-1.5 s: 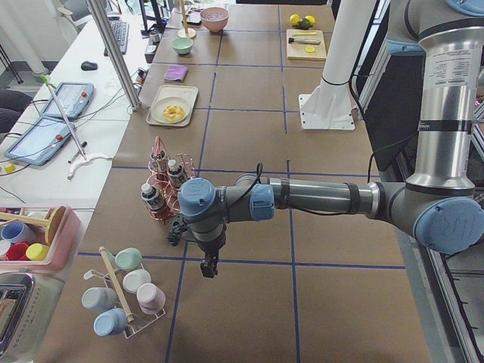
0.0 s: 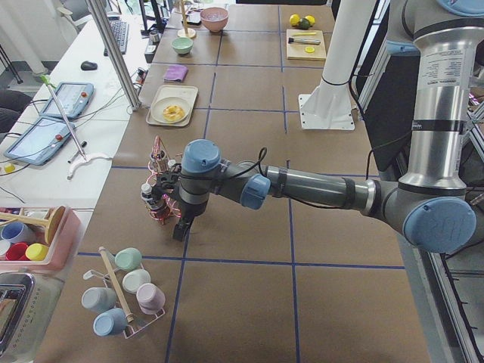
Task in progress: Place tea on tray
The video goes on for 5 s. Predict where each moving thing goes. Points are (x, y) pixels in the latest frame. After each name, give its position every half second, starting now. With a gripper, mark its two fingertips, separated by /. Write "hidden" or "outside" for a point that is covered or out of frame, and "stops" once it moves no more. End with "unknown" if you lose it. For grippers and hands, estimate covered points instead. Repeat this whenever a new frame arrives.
robot's left gripper: (181, 241)/(194, 218) (187, 201)/(195, 179) (187, 173)/(192, 154) (186, 169)/(190, 153) (182, 167)/(185, 153) (181, 170)/(184, 157) (173, 171)/(176, 158) (168, 169)/(171, 157) (166, 169)/(169, 156) (167, 170)/(170, 157) (168, 172)/(171, 160)

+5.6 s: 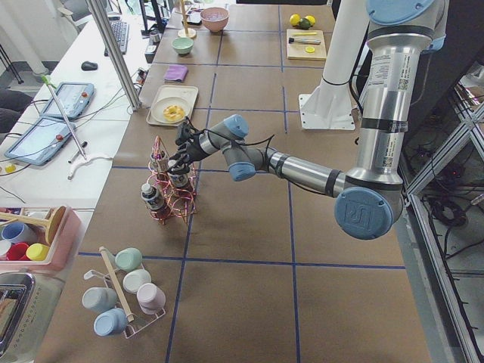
tea bottle with white cap: (179, 178) (179, 178) (178, 178) (177, 179) (175, 179) (174, 176) (174, 176) (179, 174) (186, 169) (194, 149) (202, 129)
robot's left gripper: (168, 171)/(170, 162) (168, 170)/(170, 163) (166, 168)/(168, 162) (163, 169)/(166, 163) (162, 166)/(165, 159) (160, 163)/(163, 156) (159, 163)/(162, 156) (166, 164)/(169, 156) (170, 156)/(173, 148) (173, 142)/(175, 134) (187, 126)/(188, 119)

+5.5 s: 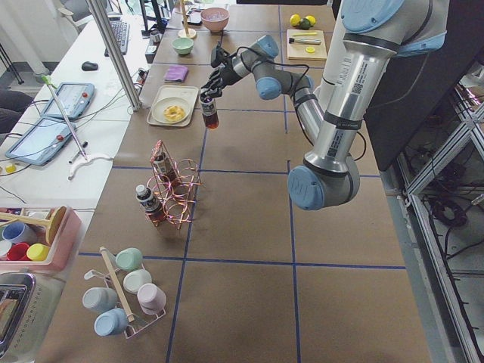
tea bottle with white cap: (209, 110) (216, 101) (221, 95) stops
robot's left gripper: (199, 100)/(200, 94) (212, 85)/(212, 80) (217, 81)/(217, 77) (220, 82)/(220, 77) (222, 80)/(222, 69) (228, 81)/(229, 67) (227, 114)/(229, 101) (216, 155)/(224, 140) (204, 231)/(215, 208) (214, 264)/(221, 238) (217, 265)/(223, 238)
robot's right gripper: (238, 3)/outside (238, 3)/outside (238, 3)/outside (238, 3)/outside (238, 3)/outside (237, 3)/outside (237, 3)/outside (237, 3)/outside (237, 2)/outside (235, 1)/outside (229, 9)/(226, 4)

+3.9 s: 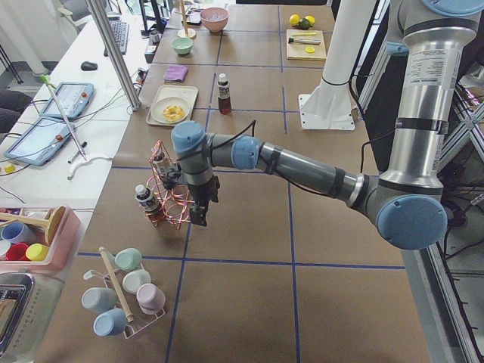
robot's left gripper: (204, 222)/(215, 200) (213, 263)/(220, 237) (217, 265)/(223, 238) stops
robot's right gripper: (237, 2)/outside (235, 1)/outside (230, 7)/(227, 2) (221, 26)/(219, 21) (221, 46)/(222, 40) (220, 63)/(222, 54) (219, 75)/(221, 65) (219, 80)/(220, 71) (219, 82)/(220, 74) stops

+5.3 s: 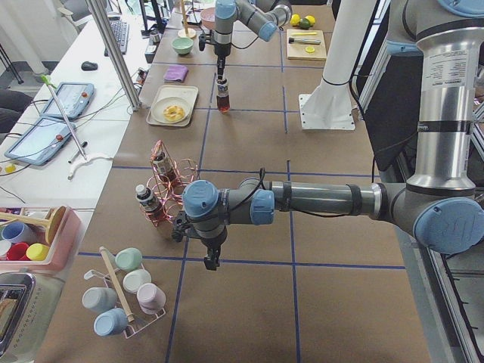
tea bottle with white cap: (223, 94) (203, 82) (189, 74) (185, 76) stops
robot's right gripper: (216, 77)/(217, 73) (195, 61)/(196, 57) (174, 60)/(176, 56) (173, 62)/(174, 58) (174, 64)/(175, 60) (174, 66)/(175, 61) (170, 58)/(173, 49) (176, 32)/(177, 23) (202, 13)/(199, 6) (228, 12)/(225, 6) (239, 11)/(238, 5)

